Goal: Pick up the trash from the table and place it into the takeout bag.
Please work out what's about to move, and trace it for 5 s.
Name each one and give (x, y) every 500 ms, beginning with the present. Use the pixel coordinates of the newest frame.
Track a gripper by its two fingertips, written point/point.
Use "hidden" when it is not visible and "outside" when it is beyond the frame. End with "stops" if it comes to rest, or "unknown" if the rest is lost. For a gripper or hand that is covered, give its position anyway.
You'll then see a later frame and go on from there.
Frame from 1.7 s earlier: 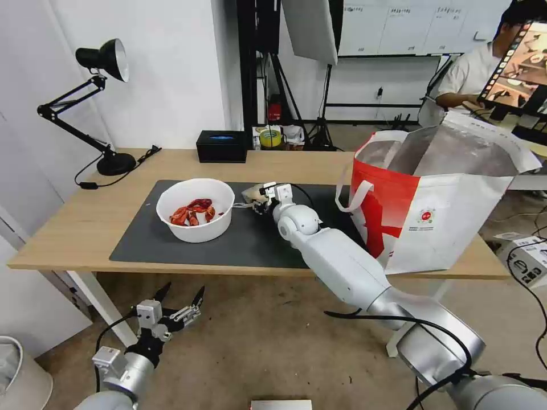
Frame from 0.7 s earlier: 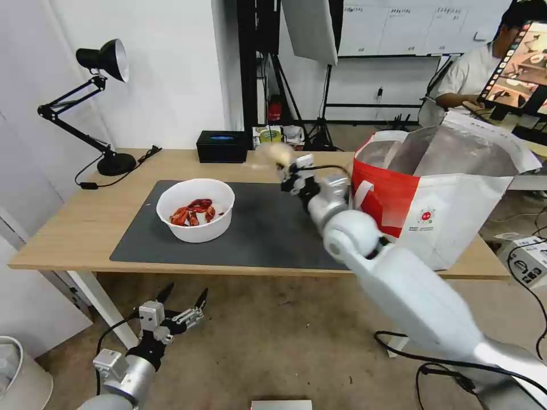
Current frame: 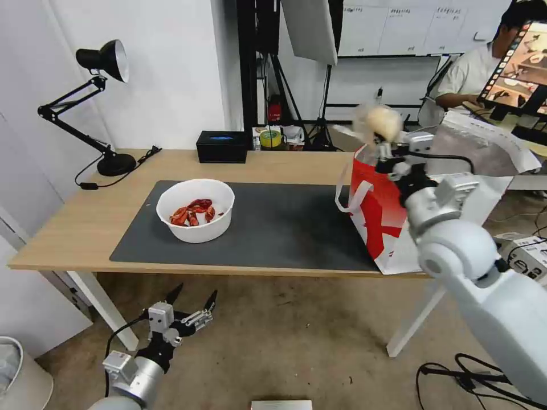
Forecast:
crumpled plastic glove: (376, 125) (415, 126) hidden hidden hidden hidden hidden hidden hidden hidden hidden
robot's left gripper: (183, 287)/(218, 292) (189, 280)/(224, 287) (194, 278)/(228, 284) (192, 277)/(226, 283) (185, 273)/(220, 278) (181, 273)/(216, 278) (181, 273)/(217, 278) (179, 272)/(215, 278) (172, 265)/(207, 270) (150, 221)/(186, 221) (137, 210)/(171, 204)
robot's right gripper: (388, 130)/(385, 130) (432, 130)/(426, 131) (449, 132)/(417, 135) (449, 140)/(402, 143) (412, 152)/(371, 156) (363, 228)/(325, 240) (369, 267)/(330, 277) (370, 275)/(332, 284) stops

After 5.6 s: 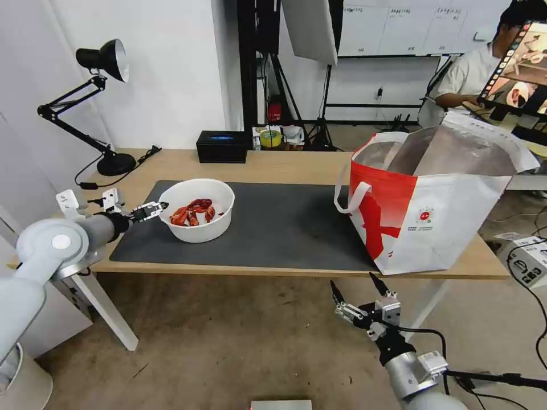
white bowl with crayfish shells: (196, 210) (196, 210) (195, 210) (193, 211) (191, 211) (197, 201) (214, 173) (252, 139) (304, 114) (355, 99) (400, 103)
robot's left gripper: (140, 216)/(169, 204) (145, 219)/(176, 209) (147, 221)/(178, 213) (156, 224)/(171, 220) (163, 222)/(163, 222) (163, 214)/(163, 214) (178, 173)/(178, 173) (222, 135)/(223, 135) (246, 109)/(246, 109) (307, 92)/(307, 92) (354, 96)/(354, 96)

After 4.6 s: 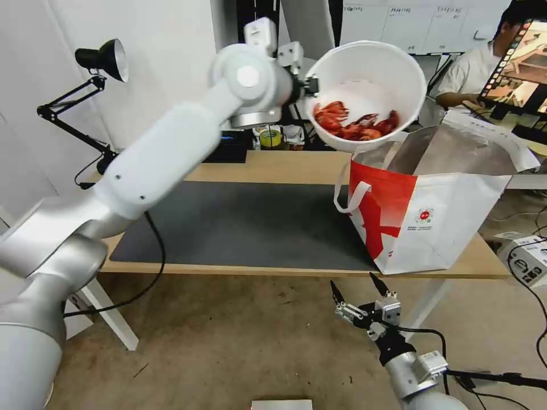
white bowl with crayfish shells: (366, 96) (409, 104) (409, 120) (415, 134) (414, 150) (402, 173) stops
robot's left gripper: (320, 91)/(320, 91) (357, 98)/(358, 98) (360, 112)/(360, 112) (366, 122)/(366, 122) (371, 127)/(379, 128) (344, 130)/(376, 133) (274, 157)/(309, 163) (196, 186)/(229, 190) (165, 207)/(201, 212) (133, 251)/(171, 251) (127, 267)/(165, 265)

